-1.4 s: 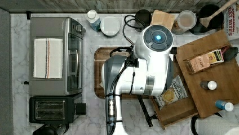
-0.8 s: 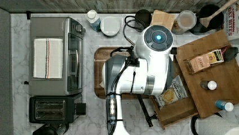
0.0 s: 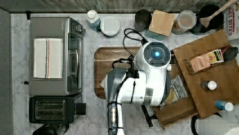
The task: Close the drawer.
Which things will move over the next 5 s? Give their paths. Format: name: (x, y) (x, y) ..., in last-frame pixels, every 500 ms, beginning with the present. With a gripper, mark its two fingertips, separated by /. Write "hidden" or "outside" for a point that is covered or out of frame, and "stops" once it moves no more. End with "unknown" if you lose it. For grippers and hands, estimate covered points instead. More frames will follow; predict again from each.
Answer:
wooden drawer with black handle: (170, 90) (170, 90) (170, 90) (170, 90) (170, 90) (170, 90) (170, 90) (170, 90) (170, 90) (173, 89) (183, 85)
gripper: (140, 71)/(137, 68) (140, 72)/(137, 69) (139, 73)/(136, 70) (139, 73)/(136, 70) (139, 71)/(136, 69) (131, 75)/(128, 73) (124, 85)/(121, 85) (129, 90)/(126, 90) (134, 104)/(131, 104) (140, 92)/(137, 93) (146, 90)/(143, 91)

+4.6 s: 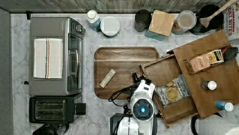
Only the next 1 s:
wooden drawer with black handle: (174, 88) (185, 84) (197, 79)
gripper: (141, 92)/(139, 93) (147, 89)/(145, 91) (161, 83)/(158, 85)

